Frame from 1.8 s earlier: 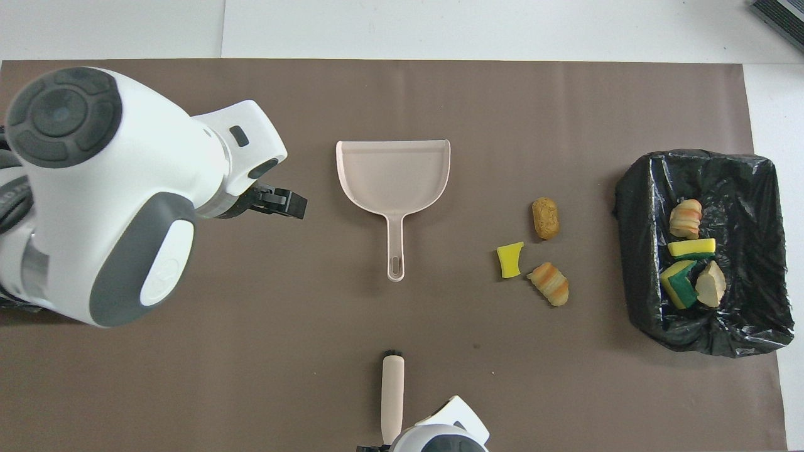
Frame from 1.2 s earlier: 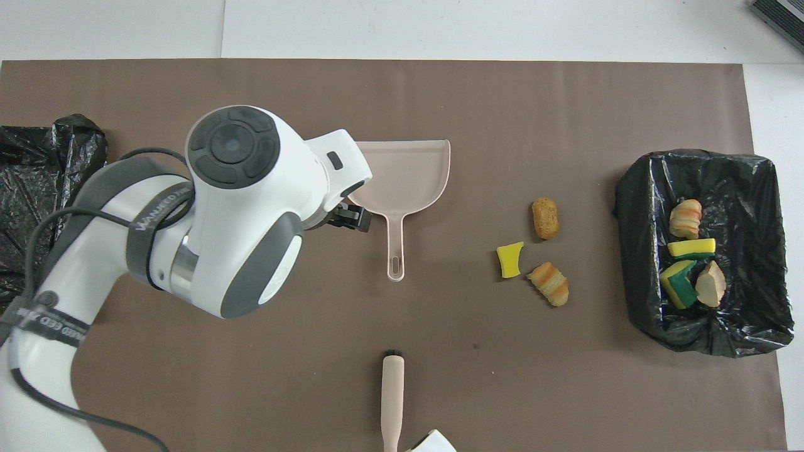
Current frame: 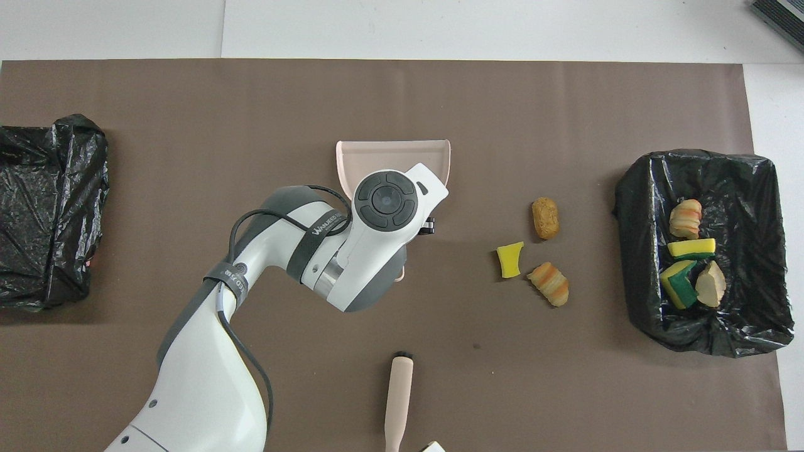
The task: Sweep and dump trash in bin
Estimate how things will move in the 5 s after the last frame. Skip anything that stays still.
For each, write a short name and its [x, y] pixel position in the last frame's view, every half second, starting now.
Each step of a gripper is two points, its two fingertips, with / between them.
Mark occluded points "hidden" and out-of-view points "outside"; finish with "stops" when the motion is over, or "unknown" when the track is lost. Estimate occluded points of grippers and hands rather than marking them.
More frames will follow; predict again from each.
pale pink dustpan: [393, 188] [385, 175] [380, 195] [378, 235] [402, 257] [406, 268] [400, 277] [395, 284] stops
beige hand brush: [396, 428] [406, 433] [470, 404] [549, 320] [593, 250] [568, 243] [508, 264] [472, 279] [542, 275] [585, 301] [544, 319]
brown bread roll: [544, 218] [544, 218] [544, 218] [544, 218] [544, 218] [530, 223] [462, 242] [401, 261] [375, 271] stops
yellow sponge piece: [510, 260] [510, 260] [510, 260] [510, 260] [510, 260] [505, 263] [482, 280] [464, 294] [466, 296] [466, 296] [459, 300]
striped croissant piece: [548, 284] [548, 284] [548, 284] [548, 284] [548, 284] [548, 284] hidden hidden [548, 284] [545, 284] [514, 289]
robot's left gripper: [409, 228]/[383, 227] [387, 218]/[371, 215] [333, 233]/[322, 221] [327, 259]/[321, 244] [355, 277]/[351, 261] [359, 282]/[357, 266] [353, 289]/[351, 273] [344, 300]/[342, 284] [343, 302]/[340, 286] [343, 305]/[339, 290] [344, 311]/[340, 295]
robot's right gripper: outside outside outside [569, 376]/[553, 377] [617, 290]/[602, 294] [594, 280]/[580, 284] [531, 307]/[519, 310] [471, 327]/[459, 329] [571, 321]/[558, 324] [610, 350]/[596, 353] [565, 364]/[552, 367]

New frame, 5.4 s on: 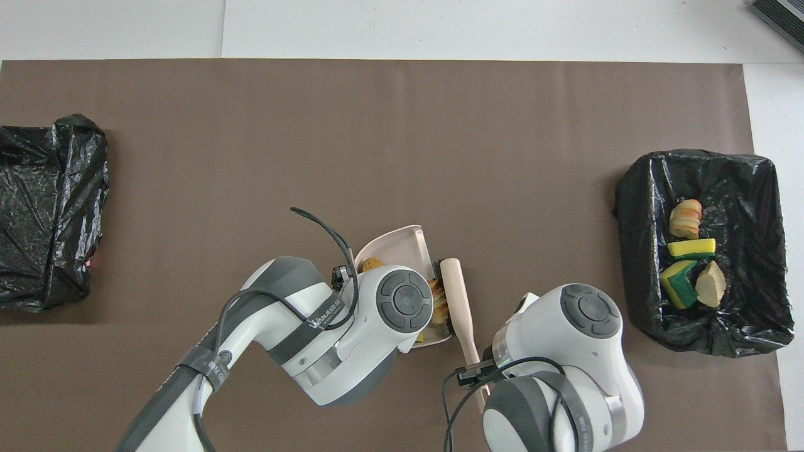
pale pink dustpan: [392, 290] [389, 286] [357, 264] [259, 239] [102, 219] hidden hidden hidden hidden hidden [92, 186]
beige hand brush: [466, 329] [454, 328] [485, 345] [465, 369] [440, 366] [429, 371] [431, 375] [433, 367] stops
brown bread roll: [372, 277] [369, 274] [337, 250] [238, 223] [80, 206] hidden hidden [13, 222] [38, 224] [46, 225] hidden
yellow sponge piece: [415, 325] hidden hidden [255, 268] [99, 253] hidden hidden hidden hidden hidden hidden
striped croissant piece: [432, 301] [414, 284] [375, 264] [283, 242] [129, 223] hidden hidden [19, 266] stops
robot's left gripper: [342, 313]/[338, 297] [341, 310]/[337, 294] [313, 282]/[311, 266] [190, 253]/[189, 234] [23, 246]/[20, 225] outside outside outside outside outside outside
robot's right gripper: [479, 380]/[467, 383] [464, 380]/[452, 381] [501, 409]/[485, 409] [473, 437]/[458, 437] [450, 415]/[435, 415] [432, 425]/[419, 425] [441, 428]/[427, 429] [442, 414]/[428, 414] [441, 413]/[428, 413] [441, 410]/[425, 411] [449, 409]/[416, 410]

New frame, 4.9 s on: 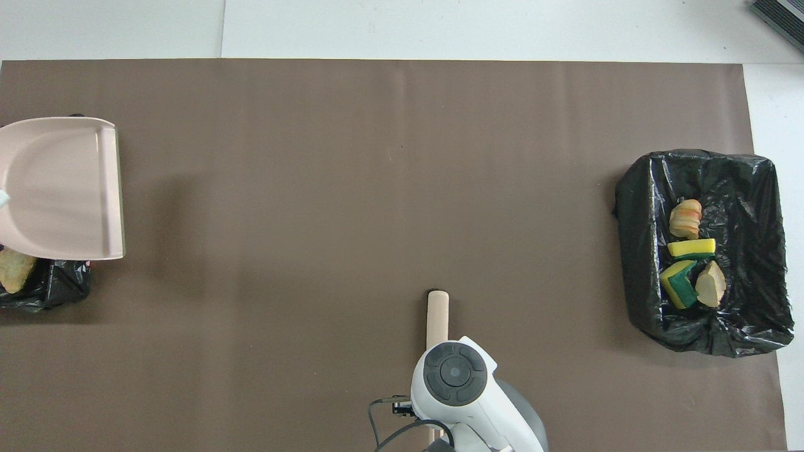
pale pink dustpan: [50, 190] [197, 176] [290, 166] [362, 163] [403, 169] [418, 173] stops
robot's left gripper: outside [135, 210]/[127, 193] [260, 208]/[246, 198] [350, 212]/[334, 209] [410, 215]/[395, 215] [429, 214]/[413, 215] [438, 213]/[403, 215] [354, 208]/[301, 205] [220, 239]/[157, 238] [87, 254]/[10, 244] [73, 230]/outside
robot's right gripper: [448, 409]/[417, 410] [449, 397]/[400, 398] [488, 362]/[433, 358] [585, 312]/[522, 311] [637, 291]/[573, 293] [738, 260]/[672, 261] [774, 236]/[705, 241] [782, 237]/[713, 241] outside/[736, 243] stops

